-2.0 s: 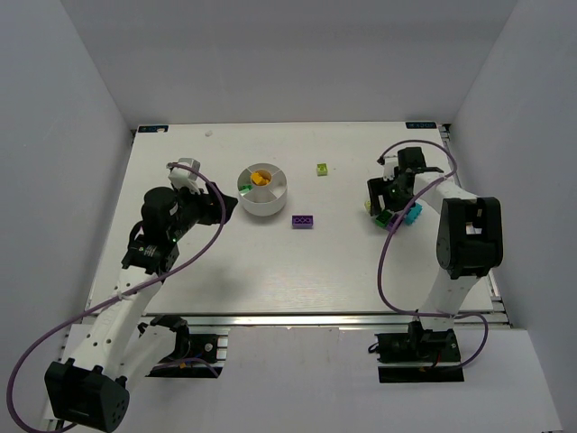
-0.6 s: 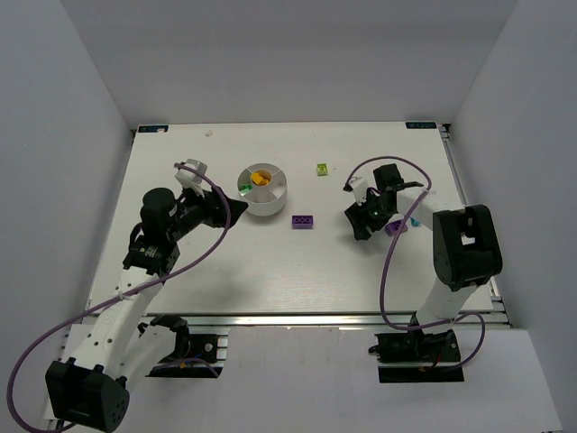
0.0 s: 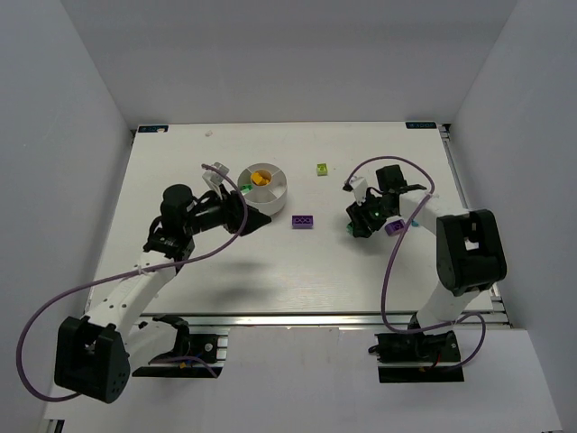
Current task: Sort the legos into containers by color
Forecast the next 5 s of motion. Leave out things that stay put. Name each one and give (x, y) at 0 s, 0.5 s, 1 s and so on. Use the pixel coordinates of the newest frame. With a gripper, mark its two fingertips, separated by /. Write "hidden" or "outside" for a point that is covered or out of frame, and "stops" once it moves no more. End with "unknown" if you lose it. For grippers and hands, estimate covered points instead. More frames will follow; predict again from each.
dark green lego brick: (354, 227) (329, 225) (320, 231) hidden hidden (242, 183) stops
robot's left gripper: (260, 211)/(271, 218) (296, 218)/(308, 217) (315, 222)/(328, 221) (322, 224)/(327, 224) (255, 176)/(262, 175) (231, 176)/(239, 176) (237, 174)/(244, 173) (237, 175)/(249, 173) (226, 180)/(246, 181) (235, 193)/(255, 200) (234, 193)/(255, 201)
robot's right gripper: (354, 234)/(362, 225) (329, 236)/(331, 220) (321, 242)/(323, 225) (321, 239)/(326, 215) (344, 219)/(344, 219) (355, 211)/(355, 211) (357, 210)/(357, 210) (358, 210)/(358, 210) (368, 207)/(368, 207) (389, 200)/(409, 196) (381, 222)/(384, 202)

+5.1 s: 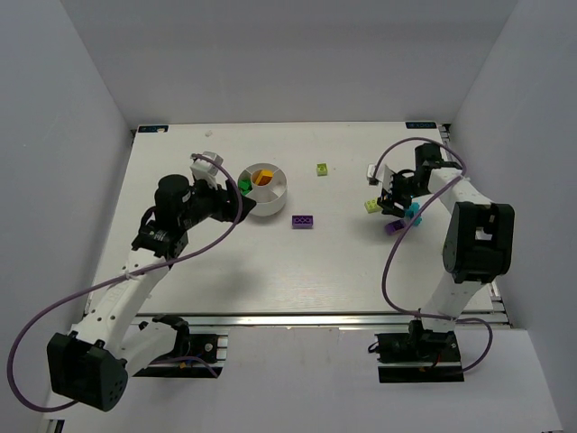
pale lime lego brick: (372, 206) (372, 206) (372, 206) (372, 206) (372, 206) (358, 199) (331, 186) (301, 162) (290, 172) (284, 177) (279, 181)
robot's right gripper: (382, 212)/(385, 194) (384, 208)/(403, 191) (387, 230)/(392, 204) (379, 213)/(375, 189) (371, 215)/(365, 195) (374, 212)/(371, 202) (339, 198)/(340, 189) (294, 161)/(298, 155) (286, 172)/(290, 173) (279, 176)/(282, 178) (277, 178)/(282, 180)

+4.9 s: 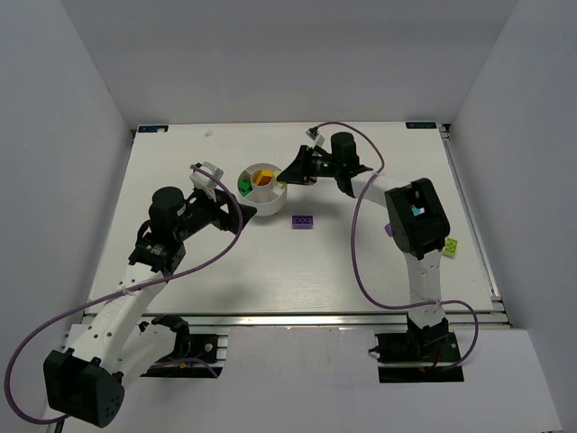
small lime lego brick: hidden hidden hidden (322, 169) (322, 169) (322, 169) (308, 168) (288, 172) (280, 180) (279, 186) (279, 187)
robot's left gripper: (235, 195)/(256, 208) (235, 195)/(256, 208) (238, 197)/(256, 209) (243, 201)/(254, 208) (243, 201)/(255, 209) (243, 201)/(256, 209) (243, 201)/(256, 209) (243, 201)/(256, 209) (243, 201)/(256, 209) (243, 201)/(256, 209) (247, 203)/(254, 208)
robot's right gripper: (277, 178)/(281, 180) (276, 177)/(282, 180) (292, 156)/(301, 154) (318, 159)/(339, 154) (318, 165)/(335, 161) (320, 169)/(328, 167) (308, 174)/(314, 170) (283, 171)/(287, 170) (272, 182)/(277, 181) (273, 180)/(280, 179) (283, 173)/(299, 165)

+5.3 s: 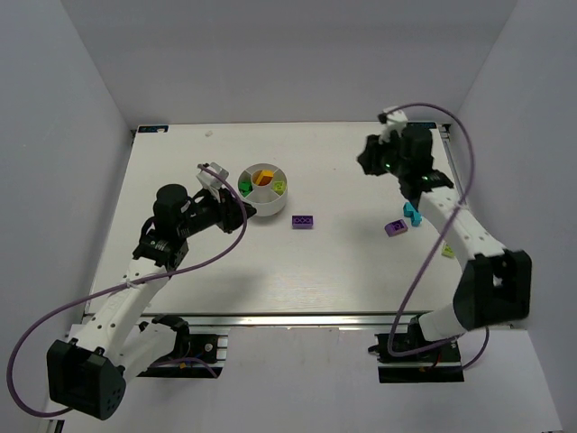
long lime lego brick: (450, 247) (449, 247) (448, 246) (447, 246) (446, 246) (445, 246) (432, 234) (401, 206) (338, 195) (332, 195) (313, 190)
robot's left gripper: (252, 206)/(256, 209) (252, 202)/(266, 214) (255, 204)/(269, 215) (256, 205)/(269, 216) (256, 205)/(269, 216) (257, 206)/(270, 217) (259, 207)/(272, 218) (287, 228)/(297, 236) (305, 218)/(321, 228) (314, 198)/(336, 204) (286, 193)/(311, 198)
robot's right gripper: (358, 158)/(367, 156) (430, 222)/(458, 226) (448, 248)/(475, 253) (441, 239)/(465, 246) (439, 231)/(462, 240) (432, 238)/(457, 252) (437, 240)/(447, 246) (396, 198)/(404, 196) (330, 186)/(337, 186) (324, 189)/(331, 192) (317, 175)/(324, 178)

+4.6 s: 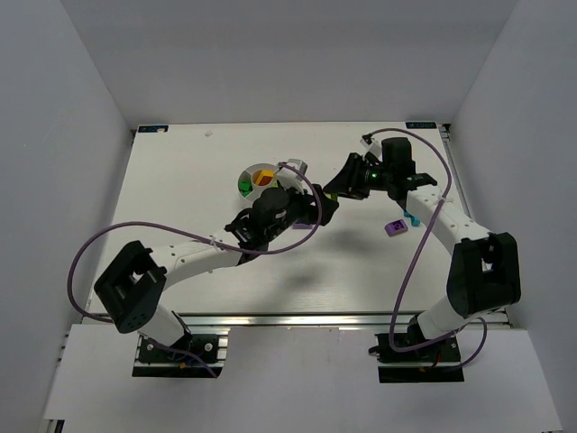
long lime lego brick: (332, 195) (307, 188) (284, 182) (277, 182) stops
robot's left gripper: (315, 197)/(337, 202) (268, 190)/(294, 194) (215, 221)/(243, 225) (209, 223)/(238, 226) (209, 222)/(239, 226) (211, 222)/(240, 226) (236, 224)/(255, 229) (298, 225)/(316, 237) (308, 222)/(315, 243) (315, 212)/(320, 232) (306, 208)/(311, 228)
robot's right gripper: (324, 188)/(330, 192) (311, 174)/(318, 177) (276, 174)/(283, 176) (268, 173)/(274, 175) (266, 172)/(276, 175) (269, 168)/(280, 170) (291, 148)/(297, 147) (338, 181)/(352, 170) (362, 222)/(364, 197) (370, 222)/(373, 196) (373, 222)/(376, 198)

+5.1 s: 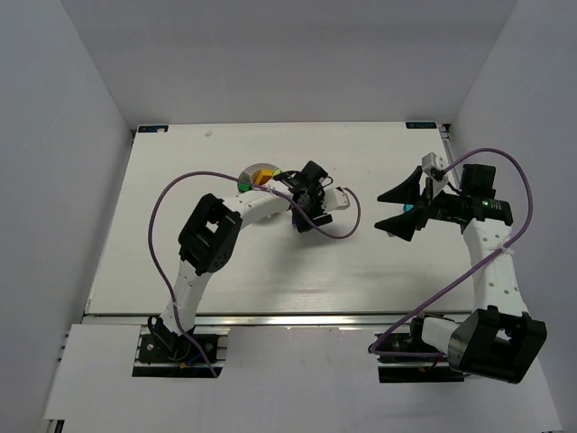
dark purple lego brick: (302, 221) (301, 219) (285, 189) (269, 188) (267, 188) (266, 189) (265, 191) (265, 193) (264, 195) (262, 197) (261, 198)
robot's left gripper: (303, 210)/(308, 229) (304, 214)/(307, 222) (285, 180)/(292, 189) (268, 178)/(275, 185) (269, 182)/(275, 189) (267, 183)/(273, 190) (266, 183)/(272, 190) (263, 180)/(272, 190) (262, 180)/(272, 191) (253, 162)/(253, 162) (221, 188)/(246, 195)
robot's right gripper: (374, 222)/(377, 197) (376, 220)/(380, 196) (377, 221)/(381, 197) (377, 222)/(381, 198) (376, 224)/(379, 202) (376, 225)/(379, 203) (376, 226)/(379, 203) (376, 226)/(379, 203) (376, 226)/(379, 203) (377, 220)/(386, 203) (409, 190)/(434, 195)

